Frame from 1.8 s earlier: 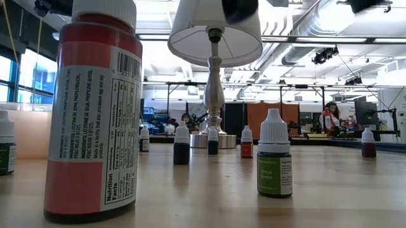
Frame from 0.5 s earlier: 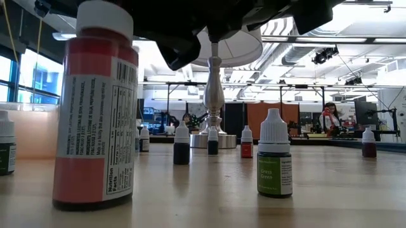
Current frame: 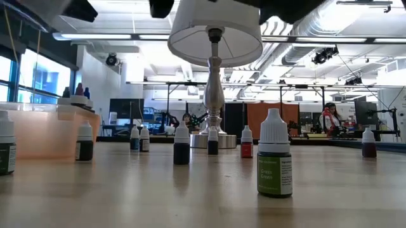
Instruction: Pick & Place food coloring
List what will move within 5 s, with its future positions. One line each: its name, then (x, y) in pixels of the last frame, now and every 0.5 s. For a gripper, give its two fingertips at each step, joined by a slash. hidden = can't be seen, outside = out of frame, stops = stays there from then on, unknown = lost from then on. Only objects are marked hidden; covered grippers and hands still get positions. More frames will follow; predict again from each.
large red food coloring bottle: (43, 3) (31, 65) (61, 116) (67, 121) stops
small maroon dropper bottle: (369, 143) (369, 143) (369, 143) (369, 143) (369, 143) (369, 143) (369, 143) (367, 143) (364, 143) (352, 132) (302, 77)
robot's left gripper: (94, 18)/(97, 14) (95, 17)/(98, 13) (95, 17)/(97, 13) (94, 18)/(97, 14) (96, 15)/(96, 9) (114, 17)/(109, 5) (169, 31)/(169, 20) (189, 48)/(191, 41) stops
robot's right gripper: outside (34, 21)/(39, 24) (62, 78)/(66, 79) (59, 72)/(69, 73) outside outside (288, 54)/(288, 53) (362, 101)/(356, 103) (369, 140)/(364, 137) (354, 144)/(350, 141) (346, 141)/(345, 141)

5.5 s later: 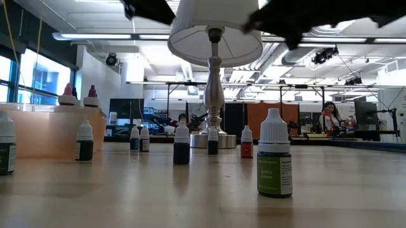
small maroon dropper bottle: (253, 23) (116, 54) hidden hidden hidden hidden hidden hidden hidden hidden hidden
small black dropper bottle: (84, 141) (84, 141) (84, 141) (84, 141) (84, 141) (84, 141) (84, 141) (84, 141) (84, 141) (85, 137) (91, 104)
robot's left gripper: (172, 21)/(174, 17) (161, 4)/outside (157, 13)/(159, 9) (152, 18)/(153, 13) outside (80, 48)/(61, 39) (111, 80)/(98, 73) (103, 118)/(89, 117) (96, 130)/(80, 130) (94, 135)/(83, 135) (110, 90)/(106, 89)
robot's right gripper: (248, 20)/(248, 24) (110, 49)/(115, 51) (75, 105)/(81, 103) (99, 86)/(109, 81) (232, 45)/(233, 41) (268, 53)/(266, 53) (280, 16)/(277, 23) (281, 2)/(277, 11) stops

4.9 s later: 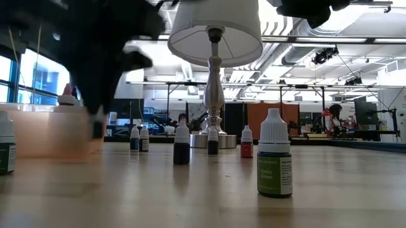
small black dropper bottle: (96, 120) (72, 39) (16, 94) hidden hidden hidden hidden hidden hidden hidden hidden
small dark green dropper bottle: (3, 144) (3, 144) (3, 144) (3, 144) (3, 144) (3, 144) (3, 144) (3, 144) (10, 144) (49, 65) (58, 45)
robot's left gripper: (103, 113)/(99, 113) (78, 40)/(75, 39) (27, 95)/(24, 96) (31, 112)/(28, 113) (54, 84)/(48, 80) (50, 62)/(10, 48) (32, 119)/outside (26, 119)/outside (28, 137)/(11, 138) (60, 55)/(55, 55) (49, 74)/(46, 74)
robot's right gripper: (281, 0)/(276, 9) (281, 0)/(276, 9) outside/(276, 4) outside/(275, 2) outside outside outside outside outside outside outside

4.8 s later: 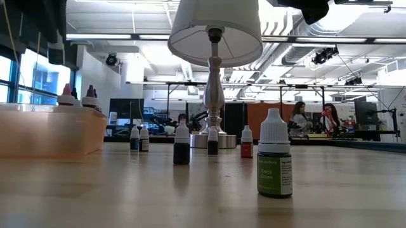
small dark navy dropper bottle: (181, 144) (181, 144) (181, 144) (181, 144) (181, 144) (179, 140) (150, 127) (84, 109) hidden hidden hidden
robot's left gripper: (61, 43)/(58, 43) (40, 125)/(37, 127) (40, 130)/(32, 134) (94, 57)/(90, 56) (109, 43)/(107, 40) (113, 41)/(111, 38) (125, 32)/(126, 31) (132, 17)/(135, 17) (132, 18)/(135, 17) (131, 18)/(135, 17) (114, 22)/(116, 20)
robot's right gripper: outside outside outside (272, 28)/(264, 33) (205, 79)/(198, 84) (170, 138)/(166, 139) (130, 71)/(132, 75) (53, 62)/(60, 65) (52, 106)/(61, 107) (69, 76)/(78, 78) (236, 32)/(237, 30)

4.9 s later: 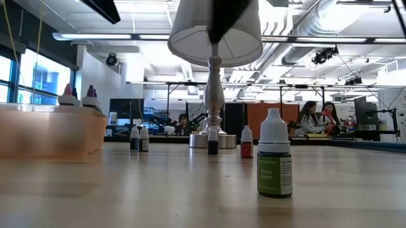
small blue dropper bottle: (134, 139) (134, 139) (134, 139) (134, 139) (134, 139) (134, 139) (134, 139) (133, 139) (134, 139) (115, 94) (75, 44)
robot's left gripper: (116, 22)/(118, 20) (124, 46)/(127, 43) (139, 98)/(142, 98) (137, 112)/(139, 113) (137, 122)/(138, 124) (140, 121)/(142, 124) (141, 124)/(143, 127) (132, 139)/(133, 144) (137, 141)/(137, 143) (123, 102)/(121, 103) (86, 40)/(84, 40)
robot's right gripper: (212, 43)/(213, 42) (272, 38)/(273, 34) (325, 74)/(327, 70) (301, 55)/(303, 56) (289, 42)/(290, 44) stops

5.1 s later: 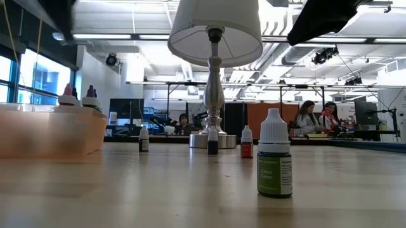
large red food coloring bottle: (67, 121) (70, 121) (74, 121) stops
small blue dropper bottle: (67, 34) (51, 61) (36, 87) hidden hidden hidden hidden hidden hidden hidden hidden
robot's left gripper: (72, 40)/(71, 40) (26, 101)/(26, 103) (36, 99)/(37, 100) (55, 97)/(57, 98) (66, 108)/(67, 109) (53, 122)/(53, 124) (57, 122)/(57, 124) (54, 121)/(56, 123) (71, 83)/(73, 83) (104, 29)/(106, 24) (106, 19)/(107, 14)
robot's right gripper: (288, 40)/(289, 43) (286, 37)/(287, 40) (283, 34)/(285, 37) (283, 34)/(285, 37) (283, 34)/(284, 37) (282, 32)/(283, 35) (281, 31)/(282, 34) (282, 31)/(282, 34) (280, 31)/(281, 34) (248, 96)/(248, 96) (244, 136)/(243, 137)

